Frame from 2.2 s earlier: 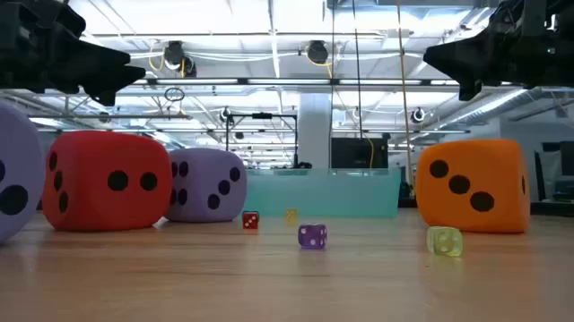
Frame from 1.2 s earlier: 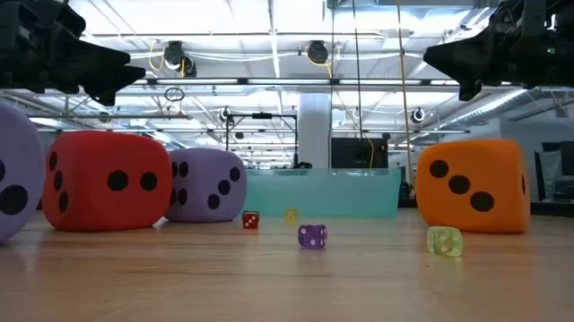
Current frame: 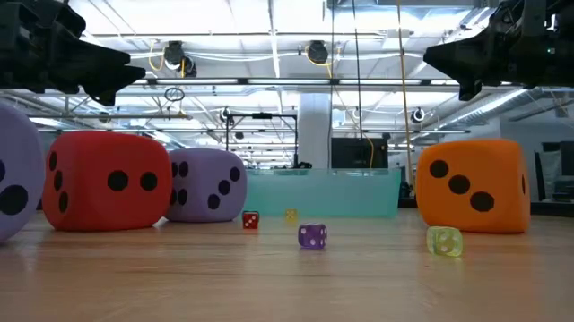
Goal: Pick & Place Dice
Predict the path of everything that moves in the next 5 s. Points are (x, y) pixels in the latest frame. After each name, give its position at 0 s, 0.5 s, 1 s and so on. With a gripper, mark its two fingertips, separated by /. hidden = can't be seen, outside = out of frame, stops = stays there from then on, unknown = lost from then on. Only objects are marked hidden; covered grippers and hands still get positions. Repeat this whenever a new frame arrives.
robot's left gripper: (145, 70)/(128, 56) (145, 70)/(129, 56) (145, 70)/(128, 56) (145, 69)/(130, 55) (145, 58)/(130, 39) (146, 41)/(133, 11) (150, 61)/(145, 35) (151, 71)/(148, 55) (150, 76)/(149, 72) (157, 62)/(156, 54) (189, 97)/(192, 93)
robot's right gripper: (429, 68)/(427, 72) (429, 69)/(427, 73) (429, 70)/(427, 74) (429, 70)/(427, 74) (429, 70)/(427, 74) (428, 76)/(426, 80) (428, 93)/(426, 97) (428, 93)/(426, 96) (428, 93)/(426, 95) (427, 97)/(426, 99) (427, 91)/(425, 93)

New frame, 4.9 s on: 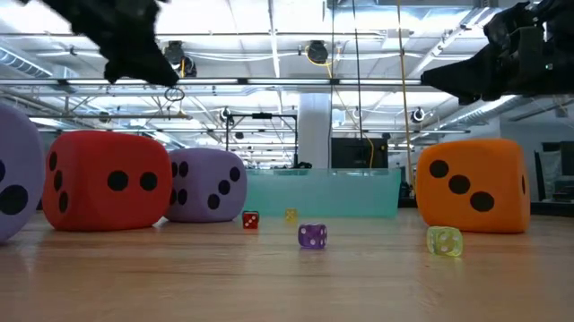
robot's left gripper: (182, 92)/(185, 88) (219, 99)/(234, 79) (206, 138)/(231, 121) (200, 140)/(224, 124) (226, 135)/(247, 116) (192, 144)/(222, 130) (189, 170)/(217, 163) (192, 184)/(217, 181) (194, 191)/(220, 190) (198, 199)/(222, 200) (202, 188)/(225, 187)

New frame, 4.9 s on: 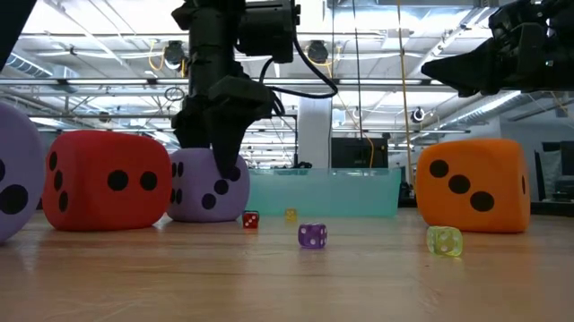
large purple foam die: (207, 185) (210, 184) (199, 174) (203, 115) (209, 98) (245, 93) (282, 88) (292, 140) (295, 153) stops
robot's left gripper: (200, 196)/(222, 197) (196, 178)/(218, 176) (186, 168)/(209, 159) (193, 112)/(221, 89) (199, 107)/(228, 83) (249, 102)/(277, 70) (276, 99)/(301, 71) (288, 149)/(308, 136) (293, 149)/(301, 147) (289, 151)/(305, 144) (292, 147)/(297, 148)
robot's right gripper: (427, 83)/(425, 85) (427, 83)/(425, 85) (427, 82)/(425, 83) (427, 82)/(425, 84) (427, 82)/(425, 84) (427, 81)/(425, 83) (427, 82)/(425, 83) (427, 82)/(425, 84) (427, 82)/(425, 84) (427, 82)/(425, 84) (421, 95)/(420, 96)

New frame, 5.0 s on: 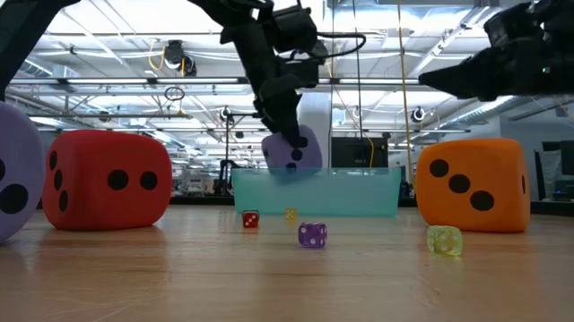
large purple foam die: (292, 154) (292, 154) (291, 154) (297, 152) (297, 149) (297, 149) (304, 146) (309, 143) stops
robot's left gripper: (292, 147)/(297, 148) (294, 146)/(297, 148) (295, 143)/(297, 149) (304, 137)/(305, 145) (306, 133)/(308, 140) (308, 132)/(309, 139) (307, 133)/(310, 140) (320, 127)/(324, 134) (322, 124)/(326, 133) (317, 120)/(321, 130) (318, 119)/(322, 129)
robot's right gripper: (421, 95)/(420, 96) (382, 99)/(382, 99) (329, 117)/(329, 117) (318, 137)/(318, 137) (316, 137)/(316, 137) (316, 138)/(316, 138) (317, 118)/(317, 118) (319, 117)/(319, 117) (323, 133)/(323, 133) (320, 139)/(320, 139) (320, 140)/(320, 140)

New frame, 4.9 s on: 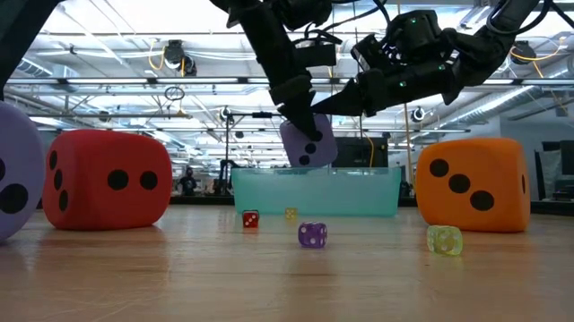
large purple foam die: (309, 143) (308, 143) (300, 140) (298, 127) (302, 117) (304, 122) (300, 127) (301, 123) (316, 112) (338, 96) (341, 104)
robot's left gripper: (318, 119)/(322, 129) (313, 124)/(324, 129) (306, 126)/(323, 129) (312, 128)/(331, 124) (323, 120)/(343, 112) (323, 120)/(344, 112) (311, 124)/(333, 118) (310, 116)/(340, 108) (334, 109)/(354, 96) (355, 85)/(374, 67) (364, 75)/(382, 49)
robot's right gripper: (320, 140)/(320, 140) (320, 140)/(320, 140) (321, 142)/(321, 142) (323, 147)/(323, 147) (325, 151)/(325, 151) (334, 141)/(334, 141) (350, 123)/(350, 123) (347, 122)/(347, 122) (358, 121)/(358, 121) (360, 115)/(360, 115) (362, 132)/(362, 132)

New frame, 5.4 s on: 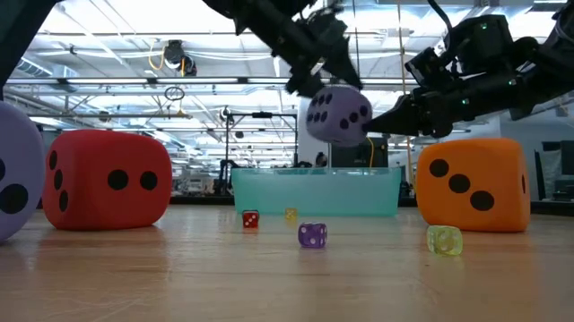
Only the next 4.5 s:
large purple foam die: (339, 115) (329, 167) (327, 179) (326, 179) (326, 179) (326, 179) (326, 179) (326, 179) (326, 179) (298, 182)
translucent teal bin: (316, 192) (316, 192) (316, 192) (316, 192) (316, 192) (316, 192) (316, 192) (316, 192) (316, 192) (293, 192)
robot's left gripper: (336, 108)/(358, 91) (323, 120)/(345, 106) (307, 129)/(326, 122) (319, 131)/(335, 132) (288, 130)/(292, 130) (248, 72)/(248, 71) (204, 60)/(204, 59) (192, 83)/(192, 83) (190, 92)/(190, 91) (190, 92)/(190, 91)
robot's right gripper: (363, 135)/(363, 135) (362, 134)/(362, 134) (365, 136)/(365, 136) (372, 142)/(372, 142) (374, 148)/(374, 148) (374, 147)/(374, 147) (371, 142)/(371, 142) (364, 141)/(364, 141) (355, 162)/(355, 162) (316, 167)/(316, 167)

